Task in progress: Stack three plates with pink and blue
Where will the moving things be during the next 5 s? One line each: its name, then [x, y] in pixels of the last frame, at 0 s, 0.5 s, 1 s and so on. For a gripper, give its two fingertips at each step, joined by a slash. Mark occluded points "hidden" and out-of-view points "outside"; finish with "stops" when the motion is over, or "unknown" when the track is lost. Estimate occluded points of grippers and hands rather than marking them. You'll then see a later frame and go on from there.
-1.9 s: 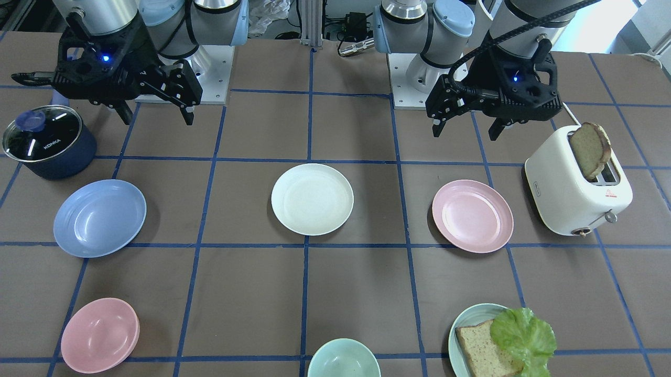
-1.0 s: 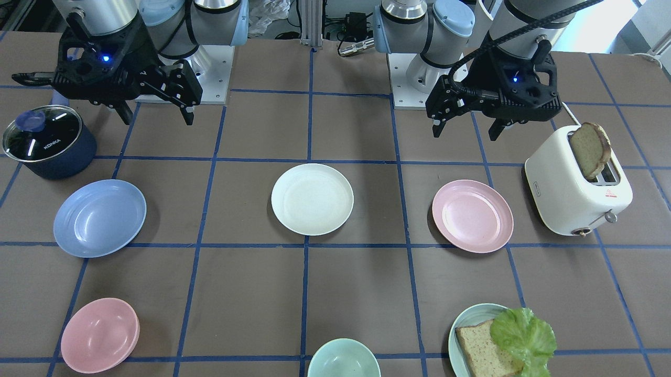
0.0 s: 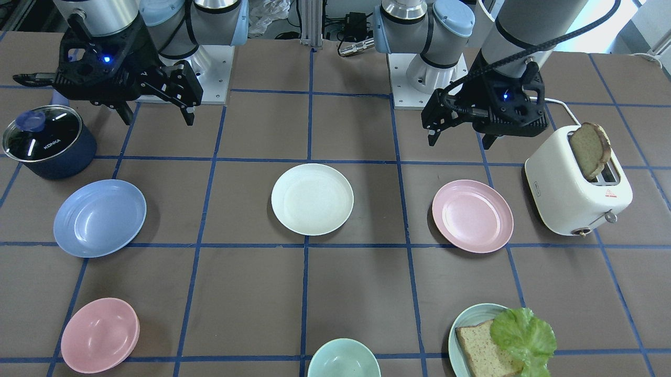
pink plate: [473, 216] [473, 216] [473, 216] [473, 216] [473, 216] [473, 216] [473, 216] [476, 219] [479, 223] [474, 227] [459, 230]
robot's left gripper: [481, 147]/[432, 144] [468, 172]/[423, 170] [462, 186]/[421, 186] [452, 201]/[416, 202] [447, 214]/[418, 214] [447, 221]/[424, 222] [446, 223]/[427, 224] [448, 223]/[434, 224] [444, 226]/[437, 226] [440, 226]/[438, 226] [429, 226]/[427, 226]
robot's right gripper: [189, 122]/[134, 122] [190, 122]/[135, 122] [190, 122]/[136, 122] [190, 123]/[136, 123] [190, 123]/[136, 123] [183, 133]/[128, 135] [132, 168]/[79, 180] [77, 206]/[28, 219] [64, 225]/[21, 238] [73, 226]/[35, 238] [66, 230]/[53, 234]

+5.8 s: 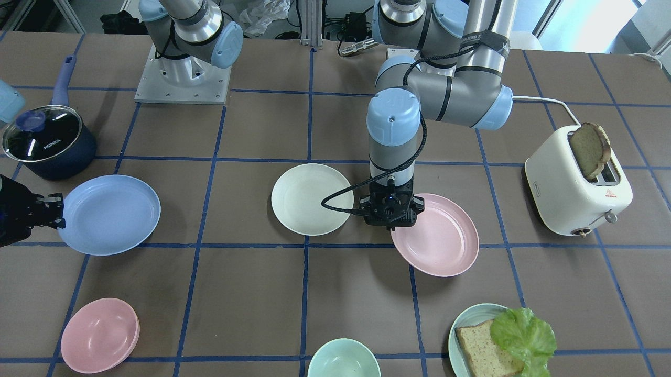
pink plate: [435, 235] [404, 225] [373, 215] [346, 205] [331, 195] [324, 195] [318, 197] stops
blue plate: [109, 215] [114, 214] [118, 213] [122, 213] [122, 213] [123, 213] [125, 213] [126, 213] [130, 212] [143, 211] [156, 209]
robot's left gripper: [392, 228]/[391, 228] [361, 224]/[359, 224] [323, 216]/[321, 216] [302, 206]/[300, 206] [289, 200]/[288, 200] [285, 202]/[284, 202] [278, 205]/[277, 205] [278, 205]/[277, 205] [277, 203]/[275, 203] [287, 196]/[267, 202] [292, 183]/[253, 190]
robot's right gripper: [65, 225]/[62, 226] [72, 222]/[71, 222] [75, 221]/[73, 222] [74, 222]/[72, 222] [74, 222]/[72, 223] [75, 222]/[73, 223] [77, 222]/[75, 223] [79, 222]/[77, 223] [80, 221]/[78, 222] [85, 219]/[83, 220] [108, 217]/[106, 217]

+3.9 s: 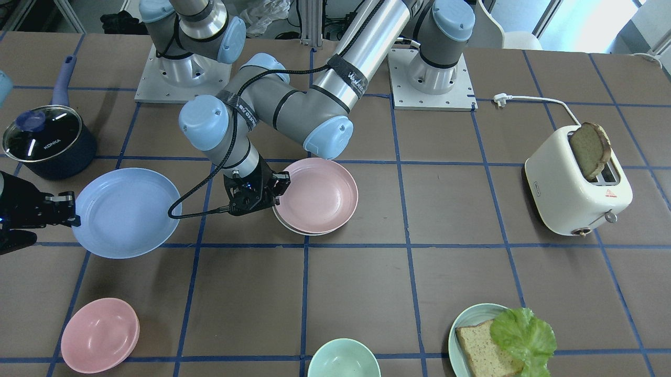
blue plate: [127, 213] [139, 211] [152, 209] [191, 208] [252, 204] [297, 202] [305, 200] [312, 198] stops
robot's left gripper: [277, 203]/[276, 204] [283, 199]/[272, 202] [289, 188]/[252, 196] [315, 179]/[271, 183] [380, 180]/[329, 182] [446, 171]/[390, 173] [488, 159]/[430, 157] [506, 149]/[448, 145] [500, 142]/[444, 137] [490, 140]/[437, 136] [488, 139]/[435, 134]
robot's right gripper: [80, 222]/[78, 222] [84, 220]/[82, 221] [103, 217]/[101, 218] [122, 215]/[120, 216] [200, 208]/[198, 209] [260, 205]/[258, 206] [275, 202]/[273, 203] [284, 198]/[271, 201] [282, 194]/[244, 205] [236, 192]/[187, 200] [194, 161]/[138, 166]

